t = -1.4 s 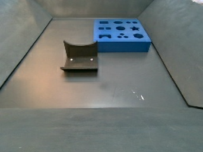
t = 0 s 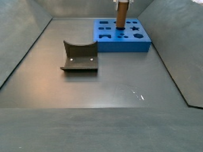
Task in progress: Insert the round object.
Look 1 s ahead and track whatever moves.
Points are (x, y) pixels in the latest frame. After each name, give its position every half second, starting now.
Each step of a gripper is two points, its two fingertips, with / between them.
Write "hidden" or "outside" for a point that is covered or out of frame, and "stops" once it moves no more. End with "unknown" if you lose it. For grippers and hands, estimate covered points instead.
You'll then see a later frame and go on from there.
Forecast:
brown cylinder peg: (122, 14) (121, 21) (121, 26)
robot gripper: (117, 10)/(128, 10) (116, 17)/(128, 17) (117, 22)/(128, 22)

